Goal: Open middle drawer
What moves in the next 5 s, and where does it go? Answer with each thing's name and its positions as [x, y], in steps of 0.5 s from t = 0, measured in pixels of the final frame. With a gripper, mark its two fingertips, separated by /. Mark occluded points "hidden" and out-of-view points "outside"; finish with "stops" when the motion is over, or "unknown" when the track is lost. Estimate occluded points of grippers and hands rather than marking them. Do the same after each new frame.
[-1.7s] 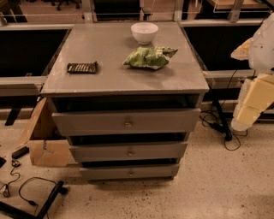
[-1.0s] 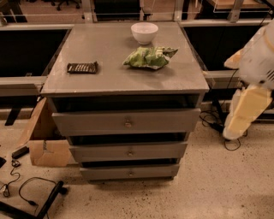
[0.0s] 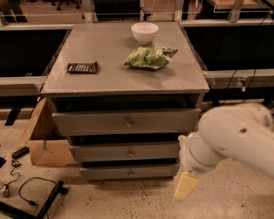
gray wooden drawer with knob: [128, 141] [128, 141] [128, 141] [128, 141] [128, 141] [128, 141] [128, 141] [128, 142] [128, 145] [128, 149] [128, 150]
robot gripper: [178, 198]/[180, 138] [173, 208]/[175, 151] [168, 203]/[169, 152] [162, 191]/[163, 147] [159, 183]/[159, 144] [156, 177]/[157, 141] [154, 172]/[155, 144] [154, 164]/[154, 151] [155, 160]/[155, 154] [155, 161]/[155, 156] [155, 162]/[155, 157]

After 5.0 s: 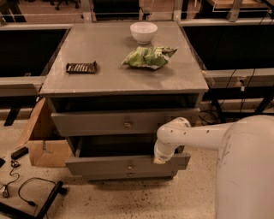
gray wooden drawer with knob: [128, 150] [128, 152] [129, 154] [129, 157] [129, 159] [129, 160] [129, 160] stops
robot gripper: [155, 162]/[155, 157] [157, 165]/[157, 159] [158, 167]/[158, 162] [158, 172]/[158, 166] [159, 175]/[159, 169] [160, 178]/[160, 170] [160, 181]/[160, 170] [161, 187]/[162, 167] [162, 195]/[164, 162] [161, 202]/[164, 163] [162, 200]/[164, 174]

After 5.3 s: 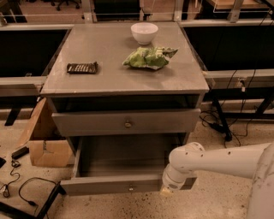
gray wooden drawer with knob: [129, 164] [129, 168] [129, 171] stops
robot gripper: [164, 195]/[164, 181] [164, 194]/[164, 186] [165, 197]/[165, 190] [165, 197]/[165, 191] [165, 198]/[165, 192] [165, 198]/[166, 192] [165, 198]/[166, 192] [165, 200]/[166, 190] [165, 207]/[167, 185] [165, 216]/[168, 178] [165, 217]/[168, 180]

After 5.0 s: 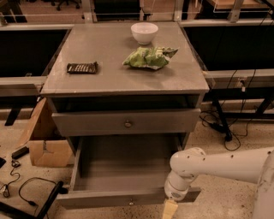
robot gripper: [165, 217]/[168, 180] [166, 209]/[167, 190] [166, 203]/[167, 195] [166, 202]/[167, 195] [166, 202]/[167, 195] [166, 202]/[167, 195] [166, 202]/[167, 195] [166, 202]/[167, 195] [168, 211]/[168, 186] [176, 217]/[177, 171] [195, 211]/[197, 155]

